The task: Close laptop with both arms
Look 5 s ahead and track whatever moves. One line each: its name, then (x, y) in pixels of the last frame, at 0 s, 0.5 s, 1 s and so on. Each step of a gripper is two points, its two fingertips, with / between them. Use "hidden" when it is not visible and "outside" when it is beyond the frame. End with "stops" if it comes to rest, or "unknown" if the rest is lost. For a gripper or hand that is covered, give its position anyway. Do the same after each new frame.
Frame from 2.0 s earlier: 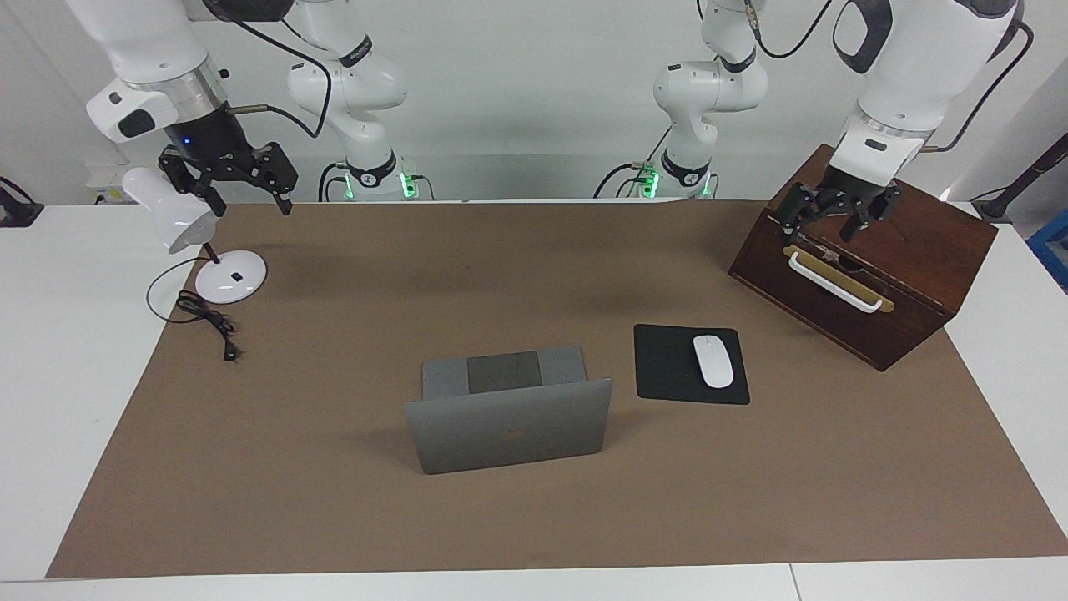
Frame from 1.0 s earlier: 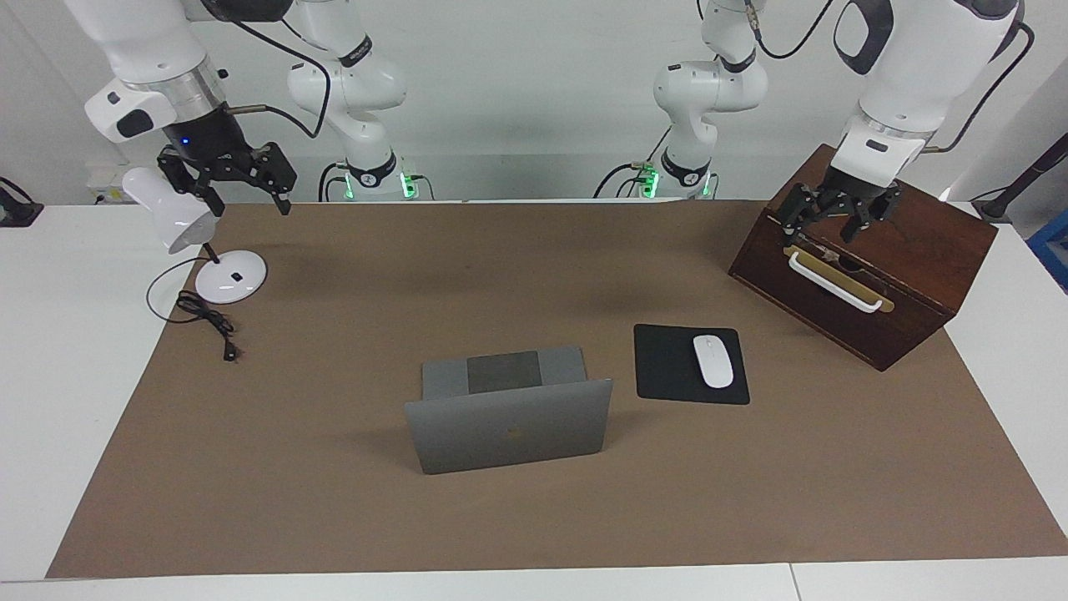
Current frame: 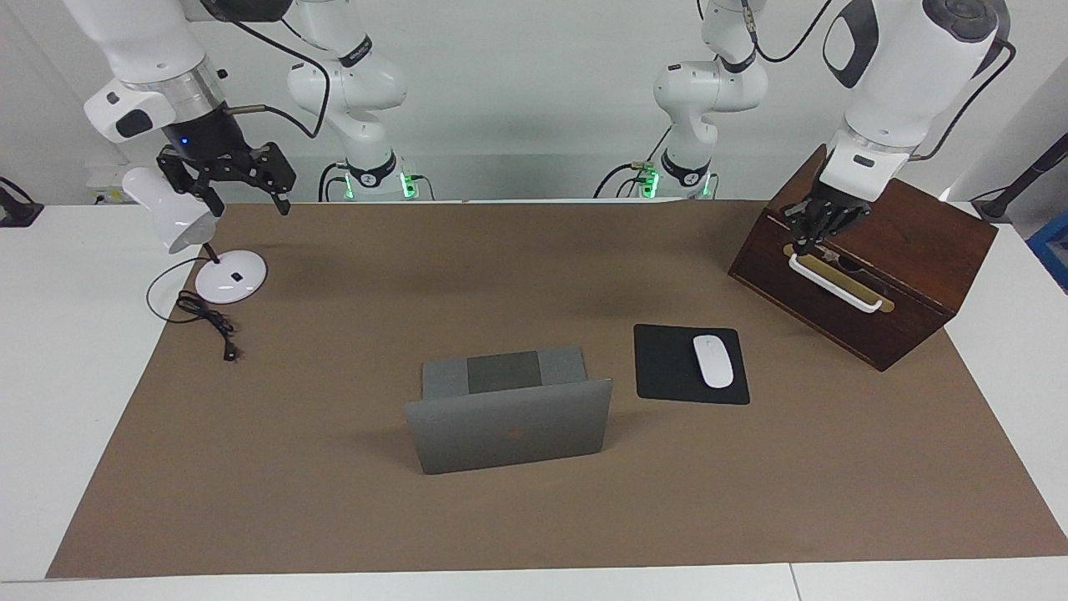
robot's left gripper: (802, 249)/(802, 249) (773, 258)/(774, 258) (733, 270)/(733, 270) (711, 278)/(711, 278) (671, 281)/(671, 281) (646, 304)/(646, 303) (616, 317)/(616, 317) (588, 337)/(587, 337) (577, 353)/(576, 352) (570, 361)/(570, 361) (570, 364)/(570, 364)
robot's right gripper: (222, 212)/(283, 212) (221, 212)/(283, 212) (220, 213)/(282, 211) (237, 219)/(264, 218) (251, 220)/(251, 220) (251, 240)/(251, 240) (311, 266)/(312, 266) (367, 302)/(368, 302) (398, 329)/(398, 329) (431, 359)/(432, 359) (453, 390)/(453, 390)

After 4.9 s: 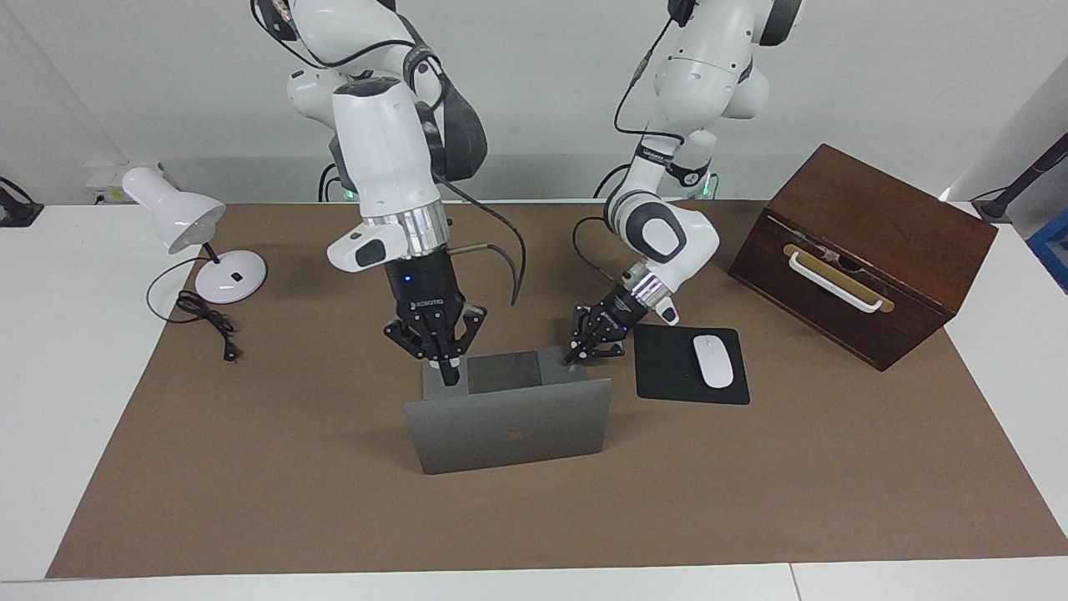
robot's right gripper: (451, 382)/(452, 382) (459, 409)/(459, 409) (472, 440)/(473, 440) (486, 435)/(486, 435) (487, 439)/(488, 438) (486, 431)/(486, 431) (488, 425)/(488, 425) (492, 416)/(493, 416) (497, 410)/(498, 410) stops

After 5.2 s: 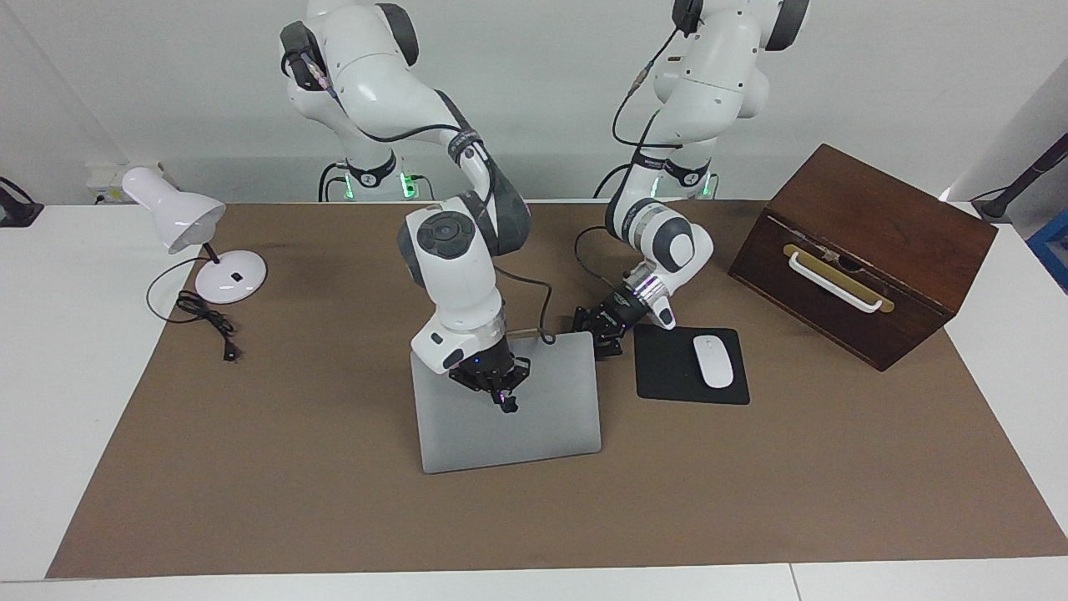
robot's right gripper: (498, 401)/(499, 401) (497, 399)/(498, 399) (495, 397)/(496, 397) (493, 396)/(493, 396) (488, 396)/(489, 396) (488, 395)/(488, 395) (488, 395)/(488, 395) (487, 393)/(487, 393) (473, 382)/(473, 382) (427, 375)/(428, 375) (373, 354)/(373, 354)

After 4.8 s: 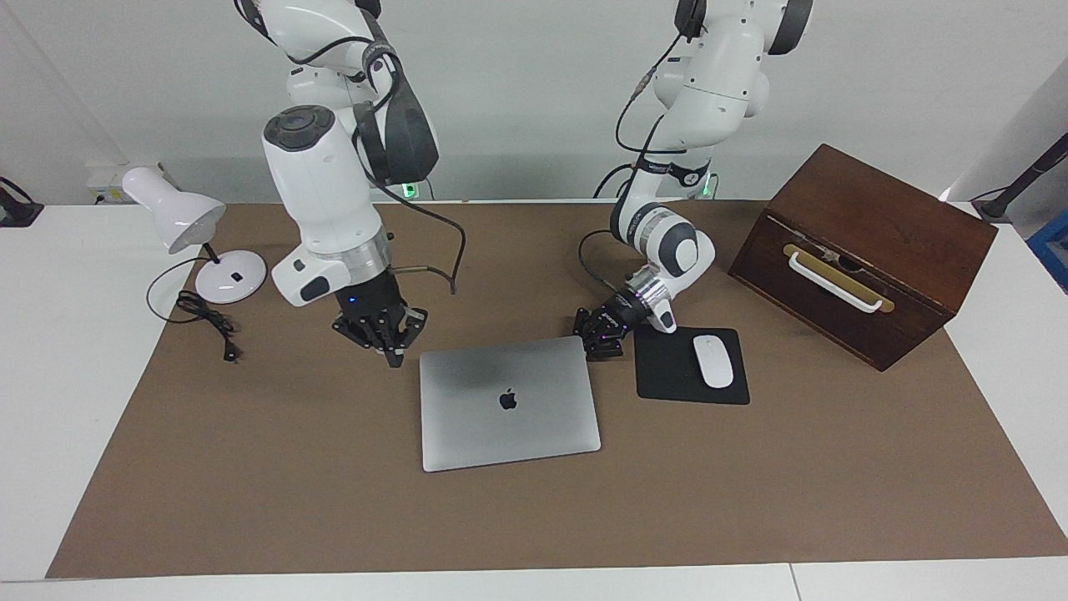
robot's left gripper: (570, 363)/(570, 363) (570, 363)/(570, 363) (576, 366)/(575, 365) (587, 370)/(587, 370) (602, 376)/(602, 376) (609, 378)/(608, 377) (604, 372)/(604, 371) (602, 364)/(602, 364) (615, 361)/(615, 361) (651, 372)/(651, 372) (692, 385)/(692, 385)
robot's right gripper: (393, 362)/(394, 362) (342, 333)/(342, 333) (306, 306)/(307, 306) (278, 268)/(279, 268) (272, 241)/(272, 241) (269, 226)/(270, 226) (232, 217)/(282, 217) stops

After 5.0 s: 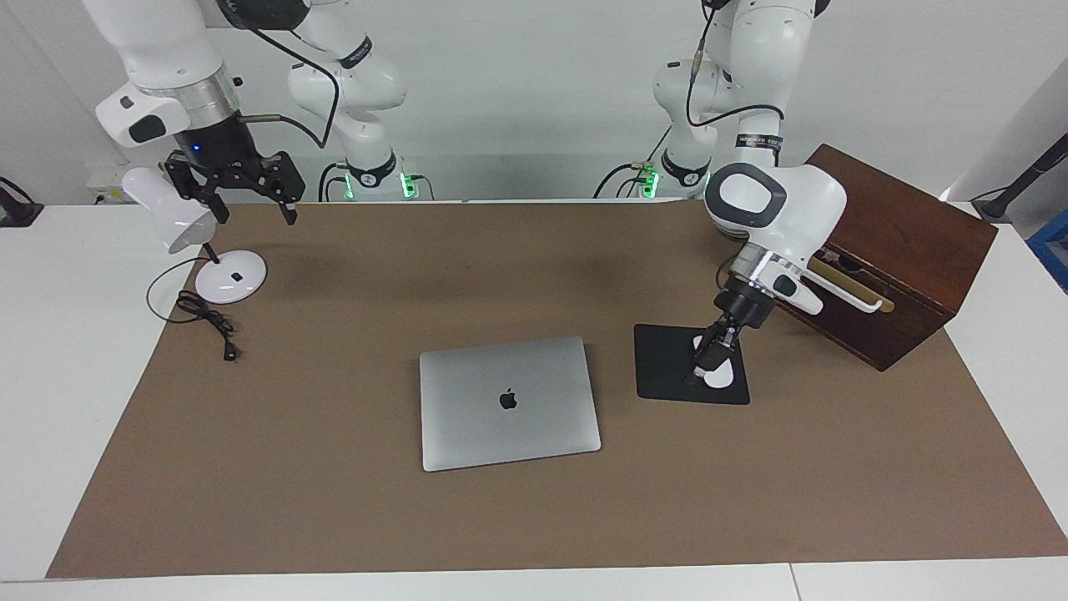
robot's left gripper: (694, 386)/(693, 386) (750, 377)/(750, 377) (791, 347)/(791, 347) (811, 301)/(812, 301) (805, 251)/(806, 251) (785, 249)/(819, 241) (775, 248)/(822, 240) (788, 230)/(839, 223) (787, 227)/(840, 221) (789, 230)/(843, 225) (789, 240)/(843, 235)

